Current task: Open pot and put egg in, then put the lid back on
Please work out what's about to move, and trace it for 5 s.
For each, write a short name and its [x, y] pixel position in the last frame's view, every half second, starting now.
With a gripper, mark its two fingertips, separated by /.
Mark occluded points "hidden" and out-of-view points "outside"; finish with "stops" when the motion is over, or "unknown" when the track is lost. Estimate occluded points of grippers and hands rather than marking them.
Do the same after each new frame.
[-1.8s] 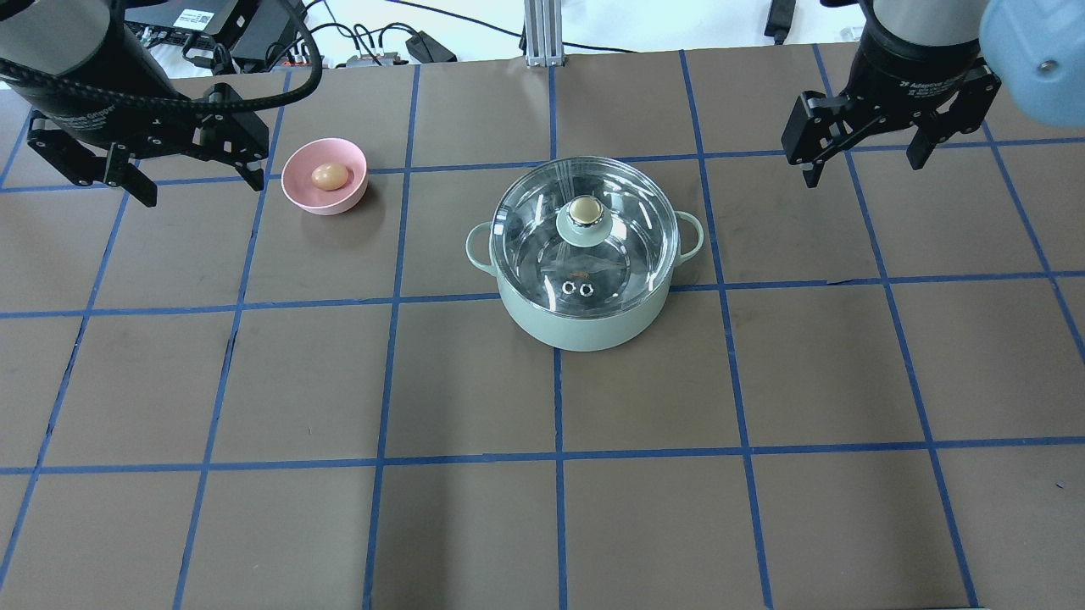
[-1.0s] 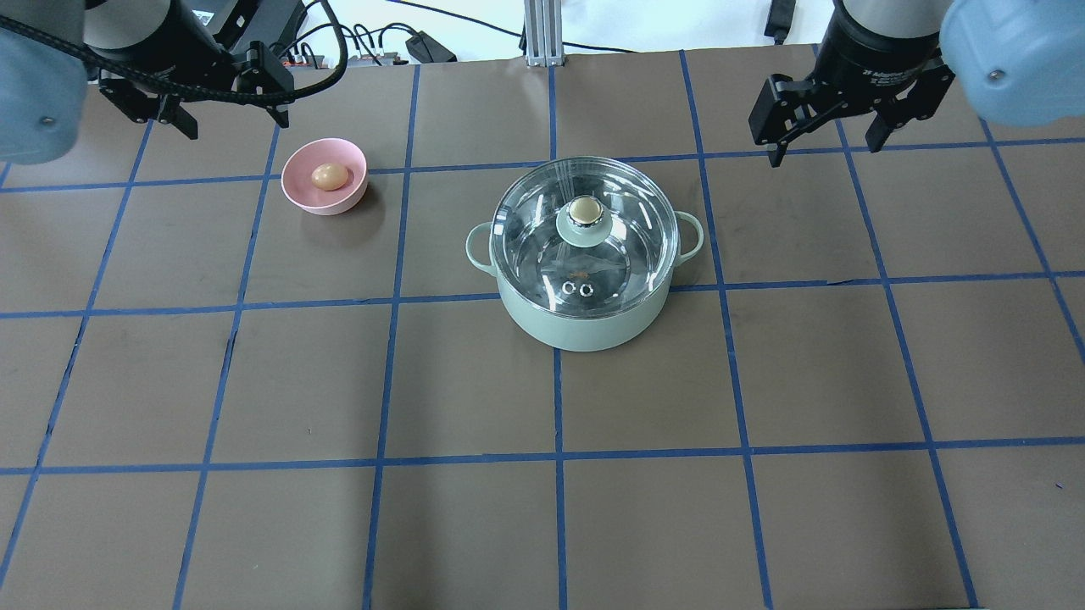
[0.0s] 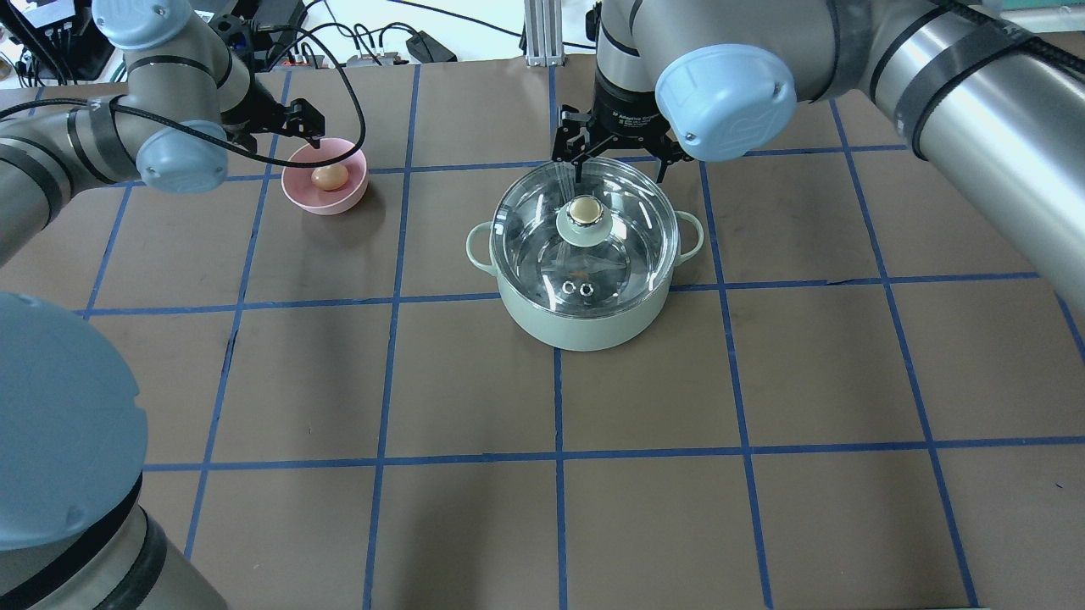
glass pot lid: [585, 236] [585, 236] [585, 236] [587, 232] [589, 228] [592, 224] [690, 200] [815, 191] [882, 187] [888, 188] [895, 190]
robot's left gripper: [265, 147]/[322, 143] [287, 147]/[340, 146] [300, 165]/[351, 165] [308, 173]/[358, 172] [311, 174]/[360, 173] [315, 176]/[359, 175] [317, 179]/[359, 179] [324, 183]/[358, 184] [328, 185]/[356, 186] [329, 185]/[356, 186] [319, 181]/[361, 182]
robot's right gripper: [585, 182]/[659, 182] [570, 198]/[641, 200] [558, 207]/[627, 209] [565, 221]/[623, 221] [574, 222]/[612, 221] [579, 205]/[617, 202] [692, 172]/[735, 167] [827, 166]/[872, 157] [881, 165]/[929, 154] stops

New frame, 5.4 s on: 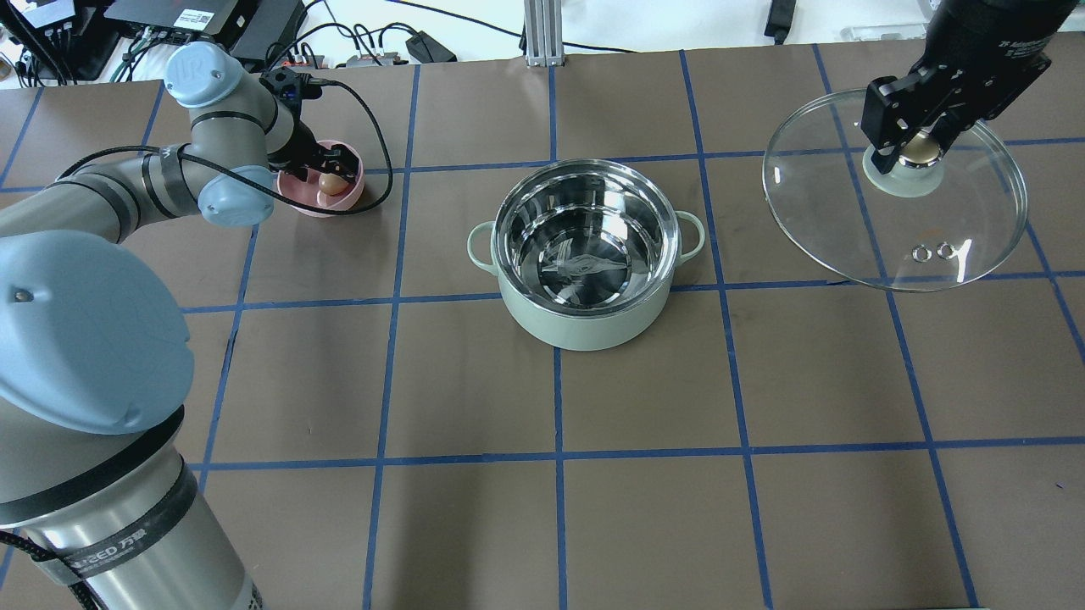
glass pot lid: [895, 190] [898, 190] [900, 191] [902, 192] [903, 193] [904, 194] [904, 195] [907, 195] [910, 194] [906, 191] [853, 181]
brown egg: [334, 181] [334, 181] [334, 181] [329, 177] [323, 172] [365, 170] [423, 168] [518, 203] [585, 232] [592, 223] [586, 215]
robot's left gripper: [316, 176]/[358, 178] [317, 174]/[359, 175] [321, 179]/[362, 180] [329, 180]/[357, 181] [326, 175]/[352, 176] [322, 165]/[350, 165] [391, 165]/[425, 161] [522, 220]/[558, 213] [571, 239]/[605, 231] [555, 224]/[620, 208] [432, 196]/[510, 175]
robot's right gripper: [887, 167]/[935, 155] [890, 167]/[938, 155] [891, 168]/[939, 156] [893, 169]/[942, 157] [895, 171]/[943, 158] [895, 172]/[944, 159] [896, 172]/[944, 159] [896, 172]/[944, 159] [901, 173]/[949, 159] [902, 170]/[950, 157] [864, 159]/[910, 148]

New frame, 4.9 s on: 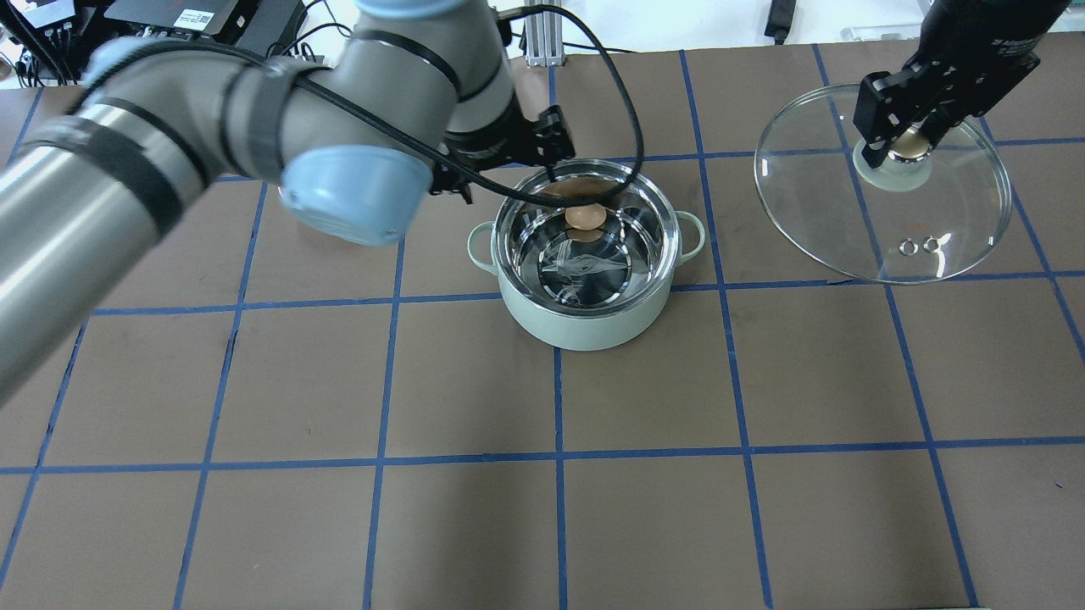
glass pot lid: [883, 183] [761, 176] [651, 202] [593, 219] [584, 227] [584, 234] stops
robot's left gripper: [481, 198]/[554, 178] [293, 220]/[384, 202] [223, 247]/[321, 233] stops
robot's right gripper: [877, 162]/[924, 151] [755, 160]/[799, 150] [639, 185]/[680, 176] [578, 199]/[616, 191] [570, 210]/[607, 203] [569, 220]/[606, 213] [571, 228]/[608, 221] stops

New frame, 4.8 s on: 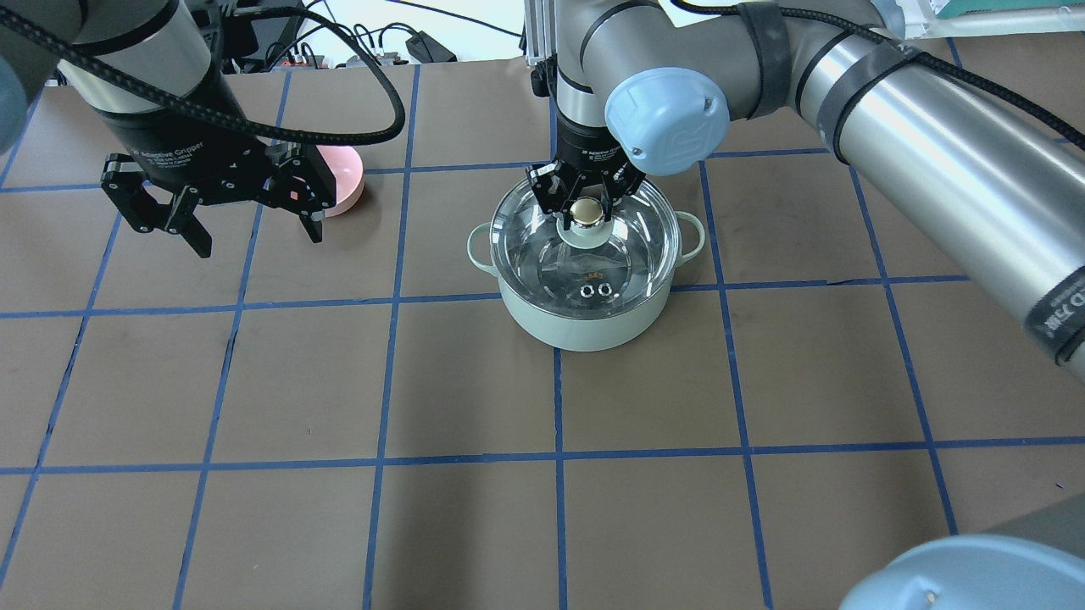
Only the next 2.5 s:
robot's right gripper: [572, 231]/[608, 223] [574, 222]/[610, 214] [570, 214]/[614, 204] [563, 203]/[632, 188] [673, 162]/[756, 153] [778, 142]/[873, 138]

